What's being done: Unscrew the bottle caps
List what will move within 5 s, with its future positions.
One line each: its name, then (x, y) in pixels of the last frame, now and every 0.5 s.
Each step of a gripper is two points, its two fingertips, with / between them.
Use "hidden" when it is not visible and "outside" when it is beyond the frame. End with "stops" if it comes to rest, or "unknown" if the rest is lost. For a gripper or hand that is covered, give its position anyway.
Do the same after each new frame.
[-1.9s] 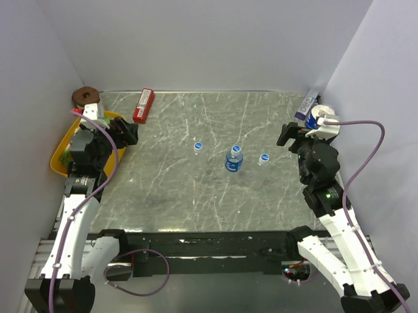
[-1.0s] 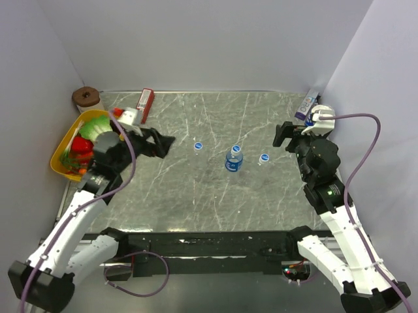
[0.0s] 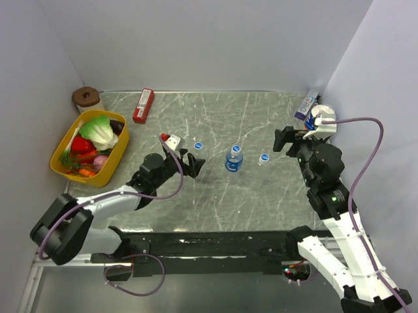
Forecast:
clear plastic bottle with blue-and-white cap: (199, 163) (199, 163) (199, 162) (194, 155) (187, 155) (184, 158) (184, 158) (182, 160) (177, 163) stops
robot's left gripper: (188, 150)/(205, 160) (192, 154)/(208, 164) (197, 152)/(208, 159) (195, 134)/(207, 144) (190, 156)/(198, 168) (192, 154)/(200, 166) (193, 155)/(200, 167) (192, 157)/(200, 168) (191, 162)/(195, 174) (190, 163)/(192, 176) (189, 163)/(192, 176)
robot's right gripper: (277, 129)/(303, 131) (277, 131)/(303, 131) (277, 129)/(303, 130) (250, 106)/(273, 100) (203, 129)/(215, 120) (192, 141)/(201, 135) (189, 143)/(195, 139) (189, 144)/(193, 141) (185, 149)/(187, 144) (187, 151)/(189, 145) (191, 151)/(194, 143)

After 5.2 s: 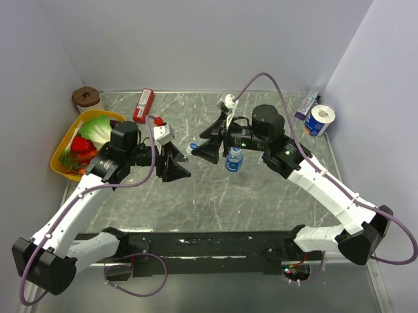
clear plastic bottle with blue-and-white cap: (175, 162) (182, 154) (182, 153) (182, 153) (182, 153) (182, 155) (180, 158) (178, 161) (178, 161) (177, 162) (178, 166)
robot's left gripper: (188, 161)/(191, 174) (190, 152)/(197, 165) (189, 150)/(197, 162) (190, 150)/(197, 162) (189, 151)/(197, 163) (191, 153)/(197, 165) (191, 156)/(196, 169) (191, 160)/(192, 173) (190, 158)/(192, 172) (191, 162)/(191, 175) (192, 167)/(189, 180)
robot's right gripper: (191, 151)/(199, 136) (192, 143)/(206, 129) (193, 142)/(208, 129) (193, 140)/(204, 130) (189, 142)/(195, 137) (187, 140)/(193, 134) (189, 141)/(192, 137) (193, 147)/(195, 141) (196, 146)/(200, 137) (198, 151)/(199, 144) (202, 158)/(202, 150)

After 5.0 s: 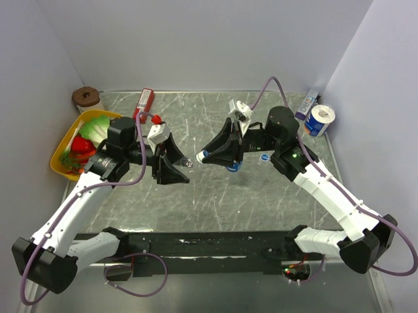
clear plastic bottle with blue-and-white cap: (178, 166) (178, 165) (183, 154) (181, 149) (181, 148) (181, 149) (180, 151) (178, 154) stops
robot's left gripper: (192, 167)/(189, 180) (191, 164)/(190, 179) (187, 149)/(196, 162) (182, 144)/(192, 156) (182, 144)/(192, 156) (182, 145)/(192, 156) (182, 147)/(191, 159) (185, 151)/(191, 164) stops
robot's right gripper: (203, 159)/(202, 150) (206, 156)/(208, 135) (203, 133)/(213, 123) (197, 133)/(208, 131) (196, 129)/(204, 128) (194, 128)/(198, 128) (193, 131)/(196, 130) (195, 136)/(198, 132) (195, 138)/(199, 130) (197, 139)/(202, 131) (199, 140)/(205, 131)

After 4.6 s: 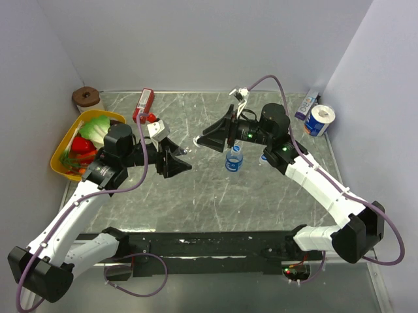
robot's right gripper: (198, 140)/(203, 131) (199, 140)/(205, 132) (201, 142)/(207, 133) (205, 142)/(212, 132) (205, 138)/(213, 129) (193, 137)/(199, 133) (193, 137)/(196, 135) (195, 139)/(199, 135) (197, 140)/(201, 136) (201, 141)/(208, 136) (196, 130)/(204, 127)

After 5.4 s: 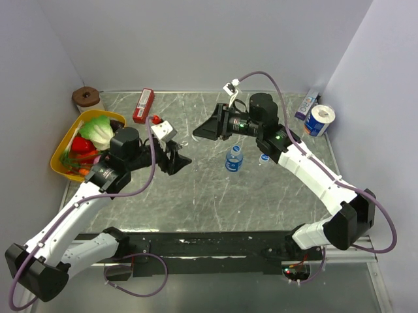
robot's left gripper: (182, 148)/(191, 160) (182, 149)/(191, 160) (185, 154)/(189, 167) (186, 157)/(188, 171) (185, 155)/(187, 169) (182, 146)/(191, 158) (178, 144)/(189, 155) (178, 145)/(189, 156) (177, 145)/(188, 156) (177, 146)/(187, 156) (181, 151)/(186, 163)
robot's right gripper: (193, 132)/(198, 131) (192, 133)/(196, 132) (194, 141)/(196, 136) (198, 149)/(199, 138) (203, 153)/(208, 136) (195, 133)/(206, 129) (192, 132)/(202, 131) (191, 129)/(200, 129) (190, 128)/(195, 127) (188, 127)/(192, 127) (191, 134)/(193, 130)

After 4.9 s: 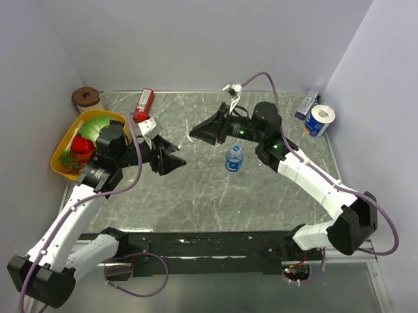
robot's left gripper: (180, 150)/(186, 162) (184, 156)/(186, 169) (184, 157)/(186, 170) (184, 158)/(186, 171) (184, 157)/(186, 171) (182, 150)/(188, 163) (181, 146)/(189, 159) (180, 147)/(189, 159) (183, 153)/(186, 166) stops
robot's right gripper: (190, 132)/(193, 129) (195, 141)/(196, 135) (195, 144)/(196, 134) (197, 146)/(200, 133) (202, 149)/(207, 135) (204, 134)/(211, 127) (194, 134)/(202, 133) (194, 133)/(197, 133) (197, 141)/(198, 137) (205, 144)/(205, 138) (213, 140)/(214, 130)

